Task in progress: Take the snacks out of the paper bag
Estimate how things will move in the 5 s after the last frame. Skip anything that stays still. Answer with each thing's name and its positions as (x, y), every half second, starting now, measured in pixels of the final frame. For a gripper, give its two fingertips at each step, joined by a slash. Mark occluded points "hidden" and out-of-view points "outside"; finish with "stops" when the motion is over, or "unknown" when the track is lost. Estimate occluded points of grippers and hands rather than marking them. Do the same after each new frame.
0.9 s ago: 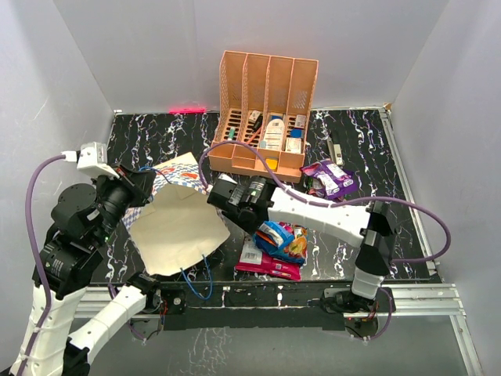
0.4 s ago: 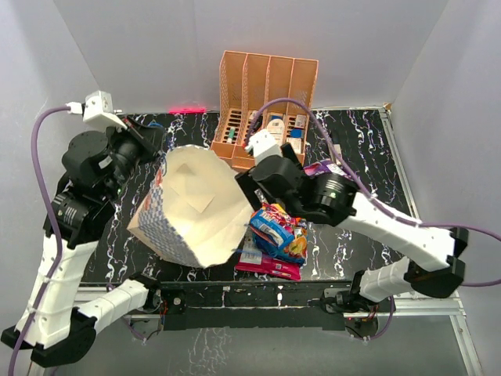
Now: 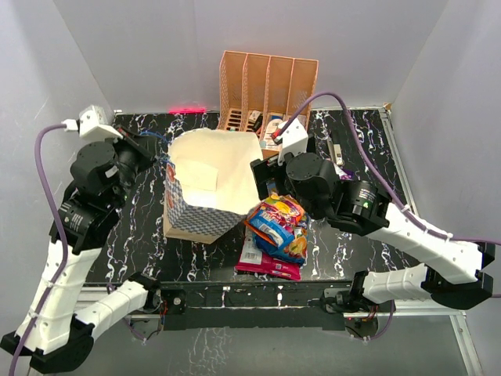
blue checkered paper bag: (208, 186) (183, 193) (158, 200) (156, 201) (183, 191) (185, 192) (186, 193) (189, 188) (201, 176) (214, 165) (192, 184)
robot's left gripper: (151, 137)/(152, 136) (106, 178)/(119, 168) (70, 168)/(104, 148) (71, 160)/(105, 144) (144, 150)/(175, 139) (199, 129)/(227, 124) (215, 126)/(232, 123) (227, 105)/(229, 105) (210, 62)/(211, 62) (212, 87)/(213, 87) (164, 149)/(165, 149)
robot's right gripper: (255, 173)/(289, 157) (245, 160)/(280, 147) (265, 128)/(306, 123) (284, 112)/(326, 112) (232, 156)/(266, 148) (268, 154)/(298, 154) (283, 154)/(314, 156) (288, 158)/(319, 160) (288, 158)/(318, 160) (286, 158)/(316, 161) (273, 161)/(301, 161)

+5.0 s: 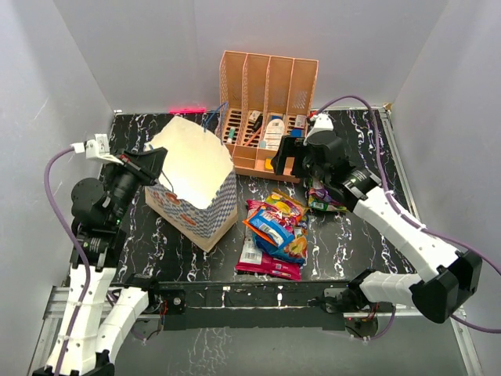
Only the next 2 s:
blue checkered paper bag: (192, 184) (187, 189) (184, 190) stops
robot's left gripper: (164, 148)/(165, 148) (141, 180)/(161, 169) (118, 194)/(142, 174) (82, 195)/(111, 173) (54, 148)/(97, 141)
robot's right gripper: (273, 161)/(301, 161) (278, 152)/(306, 155) (292, 143)/(321, 150) (293, 137)/(326, 141) (334, 121)/(370, 120)

